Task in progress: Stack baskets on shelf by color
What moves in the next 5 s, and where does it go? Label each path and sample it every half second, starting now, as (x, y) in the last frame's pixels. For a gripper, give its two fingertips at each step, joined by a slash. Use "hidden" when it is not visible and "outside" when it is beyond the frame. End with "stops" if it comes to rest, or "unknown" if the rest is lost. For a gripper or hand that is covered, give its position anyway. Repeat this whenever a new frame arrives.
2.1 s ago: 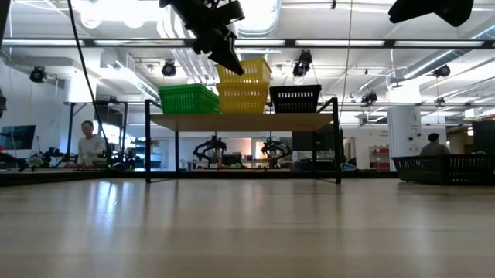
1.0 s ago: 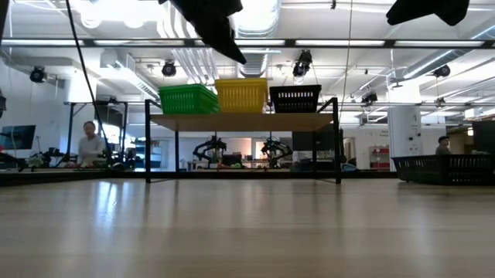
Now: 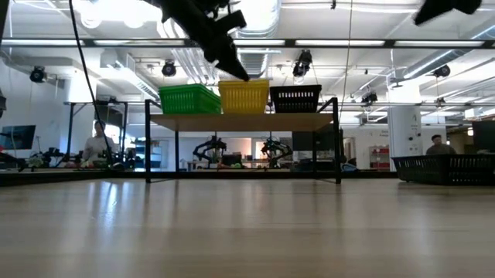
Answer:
black plastic basket: (449, 169) (449, 169) (449, 169) (449, 169) (458, 156) (455, 135) (369, 67) (322, 54) (301, 77) (297, 88) (295, 97)
robot's left gripper: (247, 73)/(247, 73) (255, 32)/(256, 29) (258, 21)/(259, 17) (258, 21)/(259, 17) (258, 21)/(259, 17) (251, 1)/outside outside outside outside outside (177, 17)/(181, 11)
robot's right gripper: (413, 19)/(414, 21) (475, 85)/(471, 86) (449, 134)/(442, 130) (458, 153)/(450, 147) (468, 174)/(461, 168) (442, 134)/(442, 134) (353, 44)/(353, 44) (295, 40)/(295, 40) (291, 71)/(291, 71) (289, 78)/(289, 78) (282, 50)/(284, 52)

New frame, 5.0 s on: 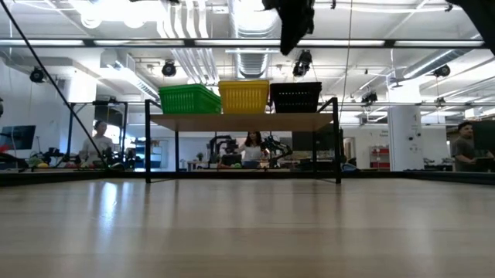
robot's left gripper: (179, 10)/(183, 3) (160, 80)/(167, 80) (167, 93)/(174, 91) (163, 75)/(169, 72) (171, 26)/(176, 20) (190, 8)/outside (192, 6)/outside (190, 5)/outside (154, 9)/outside (148, 40)/(148, 31) (134, 59)/(134, 59)
robot's right gripper: (283, 53)/(285, 56) (290, 9)/(291, 10) outside (343, 7)/(344, 8) (356, 22)/(356, 22) (394, 48)/(394, 48) (412, 49)/(412, 49) (409, 76)/(409, 76) (390, 84)/(390, 84) stops

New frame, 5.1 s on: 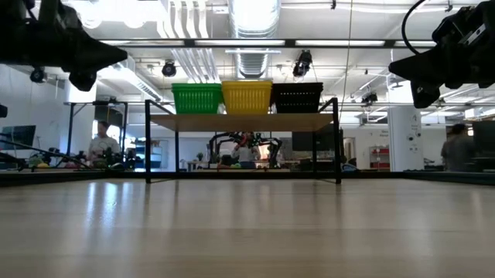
robot's left gripper: (131, 59)/(131, 59) (133, 66)/(133, 66) (129, 75)/(129, 75) (116, 69)/(116, 69) (118, 74)/(118, 74) (119, 76)/(119, 76) (119, 80)/(119, 80) stops
robot's right gripper: (391, 83)/(391, 83) (391, 83)/(391, 83) (391, 83)/(391, 83) (391, 83)/(391, 83) (391, 83)/(391, 83) (391, 83)/(391, 83) (398, 78)/(398, 78) (410, 63)/(409, 63) (407, 68)/(407, 68) stops

